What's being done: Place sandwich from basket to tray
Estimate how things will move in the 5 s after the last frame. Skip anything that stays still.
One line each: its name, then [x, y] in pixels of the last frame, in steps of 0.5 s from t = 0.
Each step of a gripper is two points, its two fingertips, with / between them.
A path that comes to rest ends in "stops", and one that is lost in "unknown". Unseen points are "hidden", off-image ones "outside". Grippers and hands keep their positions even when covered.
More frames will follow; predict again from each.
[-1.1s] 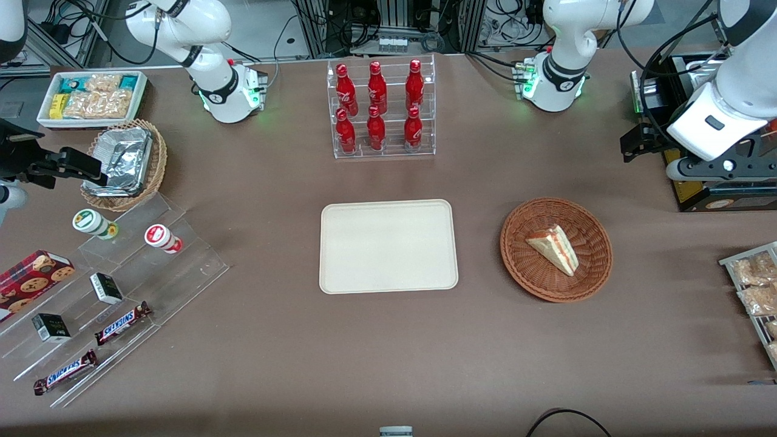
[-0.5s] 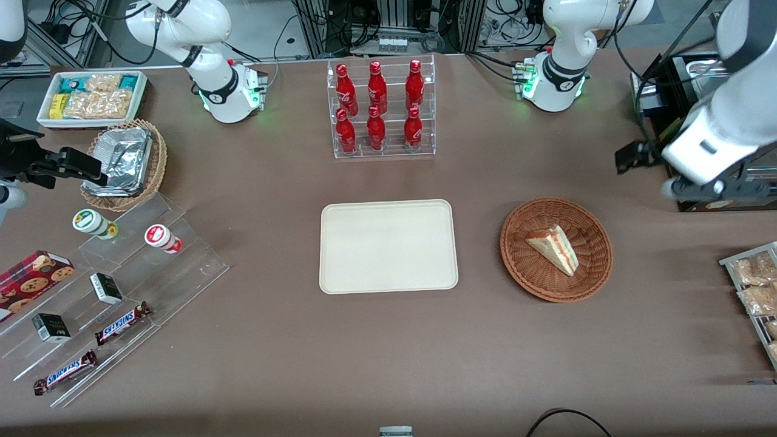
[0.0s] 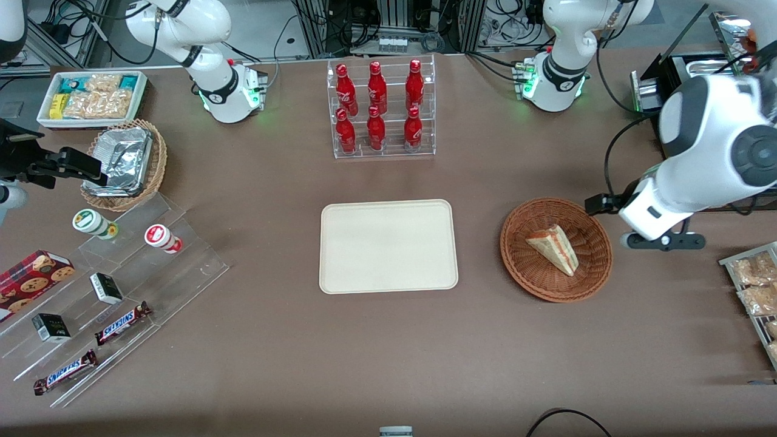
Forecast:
triangular sandwich: [555, 249] [555, 249] [555, 249] [555, 249] [555, 249] [556, 252] [528, 258] [481, 258] [442, 252] [403, 246] [395, 245]
gripper: [592, 212]/[634, 211] [571, 237]/[604, 226] [560, 248]/[580, 223] [553, 250]/[572, 225] [549, 252]/[563, 229] [558, 248]/[563, 239] [535, 253]/[540, 248] [462, 252]/[468, 250] [403, 239]/[408, 238] [394, 237]/[400, 236] [384, 241]/[406, 237]

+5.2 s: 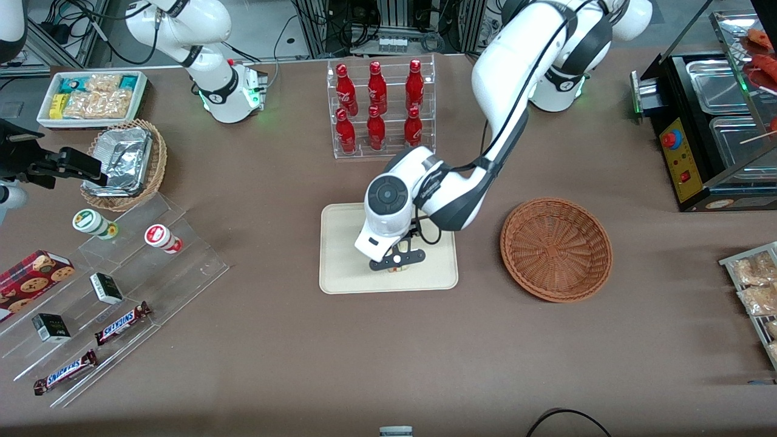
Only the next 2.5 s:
gripper: [378, 244]/[408, 238] [402, 246]/[438, 235] [464, 248]/[502, 240] [527, 235]/[568, 232] [586, 209]/[631, 208] [621, 175]/[669, 178]

